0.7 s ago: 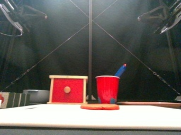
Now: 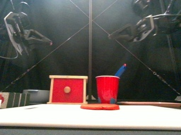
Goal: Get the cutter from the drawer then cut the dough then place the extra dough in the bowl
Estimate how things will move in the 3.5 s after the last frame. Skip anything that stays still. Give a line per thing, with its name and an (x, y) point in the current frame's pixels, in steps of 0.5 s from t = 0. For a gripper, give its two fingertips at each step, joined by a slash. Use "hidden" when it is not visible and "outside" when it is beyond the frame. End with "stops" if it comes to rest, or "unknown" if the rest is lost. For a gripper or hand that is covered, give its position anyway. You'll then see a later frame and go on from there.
robot's left gripper: (47, 41)/(47, 41) (60, 55)/(61, 54) (62, 70)/(68, 58) (59, 82)/(68, 69) (59, 89)/(69, 76) (60, 93)/(70, 81) (60, 93)/(70, 82) (61, 92)/(69, 83)
robot's right gripper: (114, 36)/(114, 36) (76, 59)/(76, 59) (65, 73)/(65, 73) (65, 76)/(65, 76) (64, 75)/(64, 75) stops

